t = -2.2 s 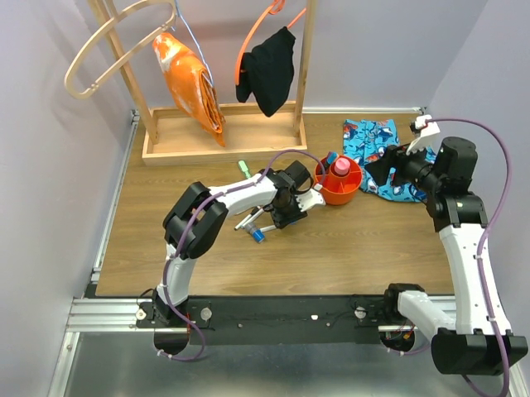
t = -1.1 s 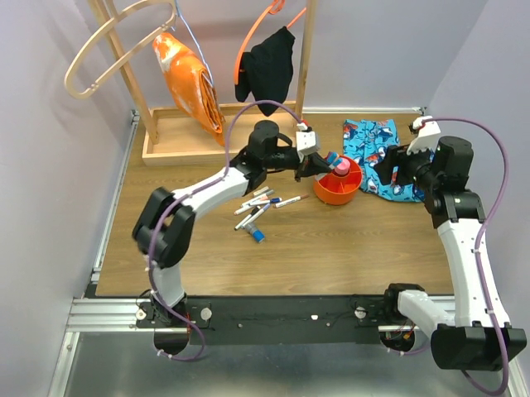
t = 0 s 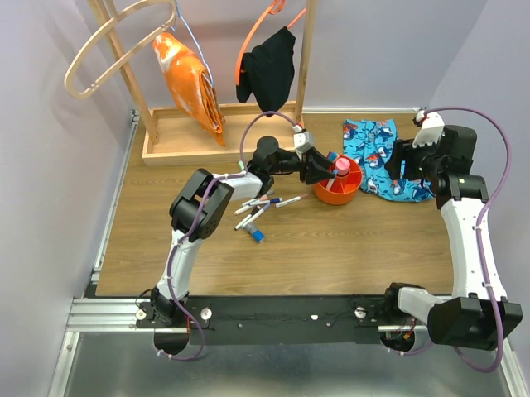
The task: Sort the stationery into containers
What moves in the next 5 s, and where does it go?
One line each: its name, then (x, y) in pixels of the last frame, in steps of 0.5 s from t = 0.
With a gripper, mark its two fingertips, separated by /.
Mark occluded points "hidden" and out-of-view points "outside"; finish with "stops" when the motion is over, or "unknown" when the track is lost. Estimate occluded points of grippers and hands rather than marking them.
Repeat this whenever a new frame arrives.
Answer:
light-blue-capped white marker: (332, 179) (335, 190) stops
brown-capped white marker: (291, 200) (291, 200) (291, 200) (290, 200) (291, 195) (309, 176) (339, 167) (339, 179) (335, 188) stops
robot's left gripper: (333, 163)/(335, 174) (312, 159)/(317, 171) (286, 181)/(291, 191) (297, 192)/(301, 201) (299, 200)/(299, 200) (330, 155)/(330, 155) (347, 164)/(347, 164) (346, 175)/(346, 175) (342, 168)/(341, 179) (289, 171)/(291, 182) (261, 194)/(265, 201)
robot's right gripper: (386, 165)/(408, 161) (383, 168)/(404, 164) (382, 170)/(403, 166) (384, 169)/(405, 165) (384, 169)/(405, 165) (384, 169)/(406, 165) (383, 172)/(404, 168) (383, 176)/(404, 172) (381, 176)/(402, 172) (375, 175)/(395, 170) (375, 175)/(394, 170)

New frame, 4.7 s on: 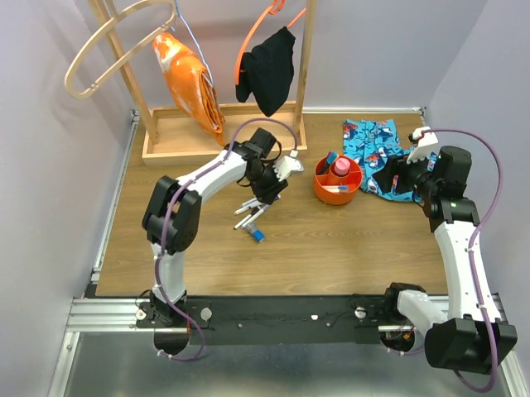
dark-blue-capped white marker: (265, 201) (265, 201) (265, 201) (266, 202) (288, 187) (339, 177) (343, 181) (337, 187) stops
peach-capped white marker: (251, 206) (251, 206) (251, 206) (247, 199) (245, 194) stops
robot's left gripper: (269, 195)/(272, 203) (265, 189)/(268, 196) (274, 194)/(278, 201) (276, 197)/(277, 199) (303, 182)/(303, 182) (354, 167)/(354, 167) (351, 174)/(351, 174) (345, 177)/(344, 181) (339, 159)/(337, 175) (281, 192)/(285, 201) (266, 202)/(272, 210)

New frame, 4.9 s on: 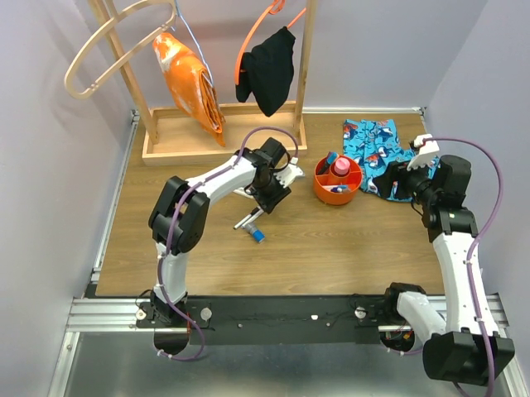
lavender-capped white marker: (256, 215) (256, 215) (265, 203) (305, 181) (339, 173) (333, 180) (335, 188) stops
black-capped white marker: (247, 218) (247, 218) (237, 198) (237, 198) (237, 198) (237, 198) (237, 198) (237, 198) (237, 198) (237, 198) hidden
robot's left gripper: (265, 204)/(271, 213) (267, 204)/(272, 210) (280, 200)/(280, 200) (317, 188)/(317, 188) (349, 160)/(349, 160) (338, 170)/(338, 170) (337, 167)/(335, 179) (298, 147)/(299, 162) (251, 198)/(247, 205) (243, 208)/(238, 214) (247, 203)/(243, 210)

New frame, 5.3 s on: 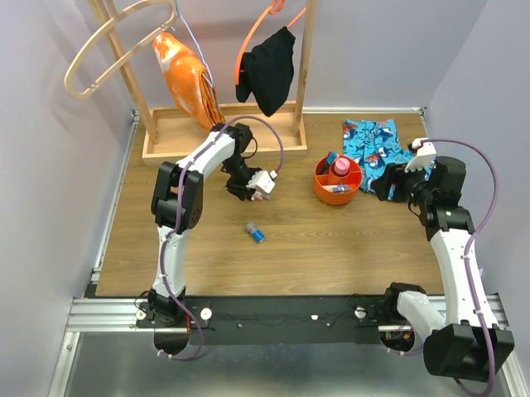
peach-capped white marker: (245, 194) (245, 194) (244, 196) (243, 197) (243, 198) (246, 195) (264, 185) (321, 156) (330, 162) (330, 175) (335, 184)
black-capped white marker: (238, 195) (238, 195) (238, 197) (238, 197) (238, 198) (236, 201) (233, 205) stops
robot's left gripper: (250, 194)/(245, 201) (252, 194)/(248, 200) (251, 199)/(247, 204) (253, 195)/(249, 203) (259, 197)/(256, 204) (259, 204)/(257, 208) (280, 192)/(280, 192) (339, 138)/(339, 138) (341, 149)/(341, 149) (338, 167)/(338, 167) (337, 169)/(335, 176)

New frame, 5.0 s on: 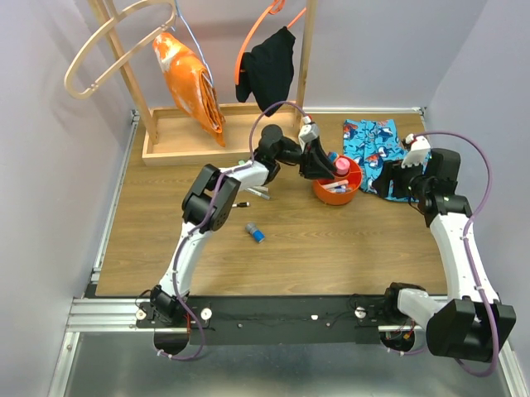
black-capped white marker: (233, 205) (233, 205) (233, 205) (233, 205) (232, 204) (300, 176) (324, 172) (331, 176) (335, 186) stops
robot's left gripper: (337, 169)/(335, 176) (278, 156)/(280, 168) (240, 195)/(241, 205) (243, 198)/(244, 207) (244, 205)/(244, 205) (308, 162)/(308, 162) (346, 163)/(346, 163) (341, 169)/(341, 169) (338, 168)/(335, 176) (313, 146)/(311, 161) (260, 191)/(259, 202)

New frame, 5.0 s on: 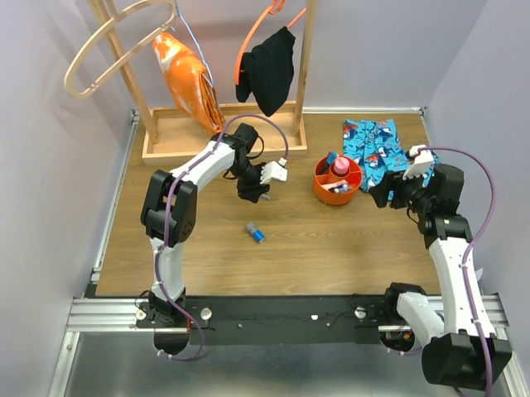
grey-capped white marker: (253, 192) (253, 192) (253, 192) (253, 193) (263, 188) (304, 164) (332, 163) (333, 177) (334, 184) stops
robot's left gripper: (259, 192)/(258, 202) (260, 193)/(258, 203) (266, 192)/(264, 202) (266, 197)/(264, 202) (268, 200)/(268, 200) (324, 159)/(324, 159) (340, 154)/(340, 154) (341, 170)/(341, 170) (340, 172)/(337, 180) (329, 139)/(330, 153) (266, 180)/(272, 195)
robot's right gripper: (371, 189)/(390, 185) (370, 191)/(390, 187) (370, 192)/(390, 188) (371, 191)/(390, 188) (372, 191)/(392, 188) (371, 190)/(391, 187) (374, 184)/(394, 181) (373, 185)/(392, 182) (374, 184)/(394, 180) (373, 184)/(393, 180) (363, 183)/(381, 176)

